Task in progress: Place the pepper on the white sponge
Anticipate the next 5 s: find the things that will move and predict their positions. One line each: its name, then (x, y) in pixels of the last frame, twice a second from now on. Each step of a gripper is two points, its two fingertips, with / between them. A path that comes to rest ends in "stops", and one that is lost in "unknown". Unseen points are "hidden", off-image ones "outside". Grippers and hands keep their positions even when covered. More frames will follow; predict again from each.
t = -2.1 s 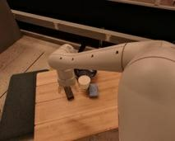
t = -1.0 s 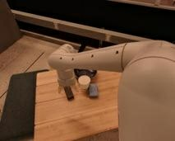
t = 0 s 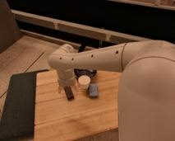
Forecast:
robot's right gripper: (61, 92)/(78, 90) (57, 81)/(73, 75) (48, 73)/(63, 64) (52, 71)/(66, 63) (55, 70)/(68, 62) (54, 77)/(65, 69) (50, 81)/(61, 74) (52, 82)/(62, 76) (55, 82)/(66, 77) (57, 82)/(68, 77) (59, 84)/(68, 79)

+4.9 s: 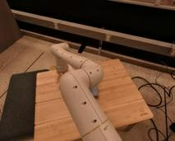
red chili pepper: hidden hidden hidden hidden hidden (81, 55) (90, 68) (94, 73) (95, 76) (95, 80) (96, 84)
robot's right gripper: (58, 84)/(69, 79) (62, 83)/(65, 81) (64, 82)/(65, 81) (61, 69)/(62, 68) (67, 56)/(67, 56) (80, 58)/(81, 57) (91, 72)/(93, 72) (95, 79)/(97, 79) (95, 80)/(96, 80) (94, 85)/(95, 85) (94, 88)/(95, 88)

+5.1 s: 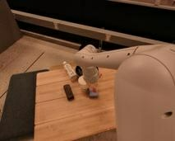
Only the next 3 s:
robot's right gripper: (94, 89)/(96, 89) (96, 91)/(97, 91) (93, 91)/(95, 91) (93, 91)/(94, 91) (90, 92)/(94, 90) (86, 93)/(99, 89) (86, 93)/(100, 89)

